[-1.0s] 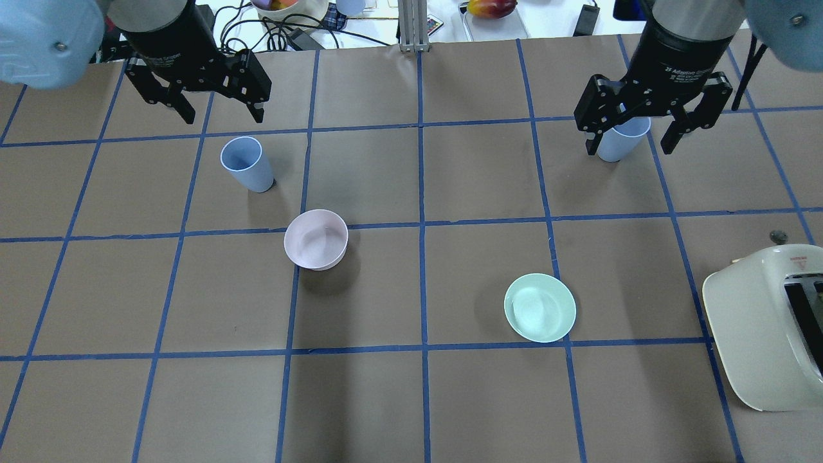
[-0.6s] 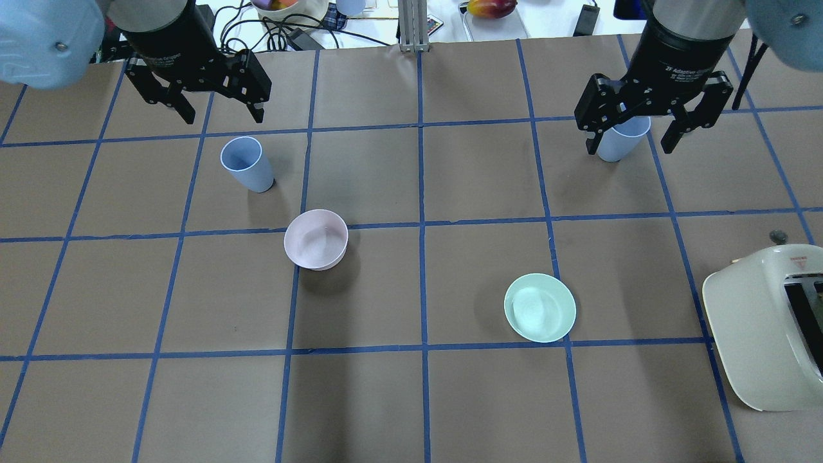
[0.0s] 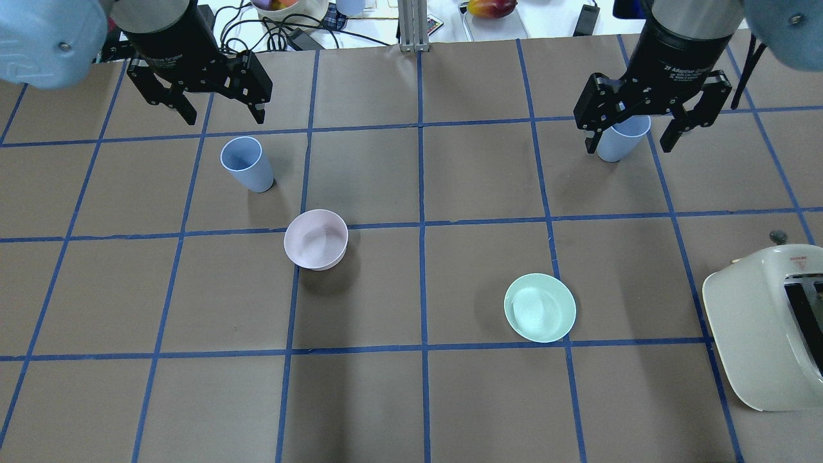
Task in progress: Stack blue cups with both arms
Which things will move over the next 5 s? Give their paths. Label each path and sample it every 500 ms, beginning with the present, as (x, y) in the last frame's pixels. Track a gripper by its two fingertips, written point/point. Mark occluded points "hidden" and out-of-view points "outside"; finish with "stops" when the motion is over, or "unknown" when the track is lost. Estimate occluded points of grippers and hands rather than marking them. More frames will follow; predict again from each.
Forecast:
blue cup: (248, 165) (248, 165) (248, 165) (248, 165) (248, 163) (249, 158) (287, 144) (369, 155) (398, 177) (414, 186) (422, 188)
blue cup: (622, 132) (622, 132) (622, 132) (622, 132) (622, 132) (622, 132) (624, 134) (629, 127) (637, 114) (623, 110) (568, 112)
robot's left gripper: (198, 121)/(260, 119) (198, 121)/(260, 120) (214, 132)/(269, 135) (231, 138)/(278, 143) (242, 161)/(283, 165) (260, 167)/(265, 167) (296, 138)/(298, 138) (385, 151)/(388, 151) (418, 174)/(420, 174) (429, 182)/(435, 182) (400, 170)/(442, 167)
robot's right gripper: (591, 149)/(660, 149) (595, 144)/(664, 144) (613, 109)/(676, 110) (629, 89)/(683, 87) (637, 107)/(685, 104) (629, 124)/(674, 123) (638, 134)/(651, 134) (648, 126)/(651, 125) (660, 111)/(662, 111) (645, 108)/(648, 108) (593, 111)/(596, 112)

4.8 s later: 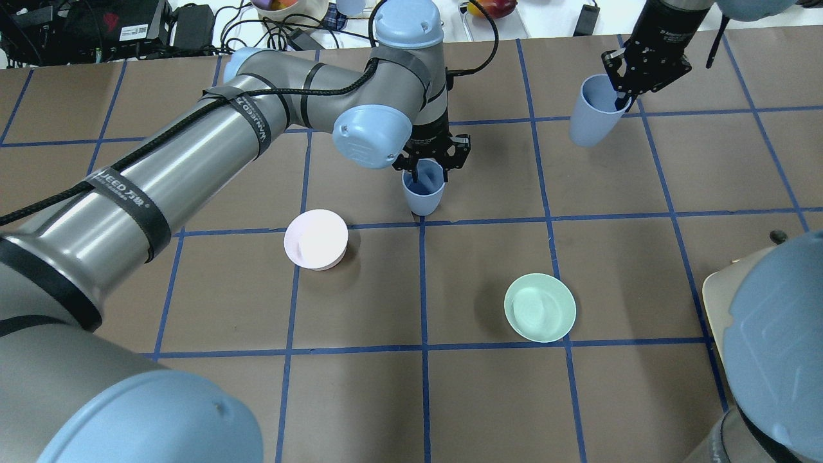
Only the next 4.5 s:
blue cup: (597, 109) (531, 116) (456, 137) (426, 155) (416, 161) (418, 164) (421, 168) stops
robot's left gripper: (418, 178)/(444, 177) (362, 154)/(415, 150) (255, 129)/(315, 124) (202, 137)/(265, 132) stops
robot's right gripper: (618, 109)/(621, 109) (553, 116)/(556, 116) (480, 137)/(482, 137) (446, 155)/(449, 156) (437, 159)/(440, 160) (433, 160)/(443, 161) (423, 144)/(469, 148) (480, 99)/(538, 106) (525, 107)/(589, 110) (560, 121)/(628, 126)

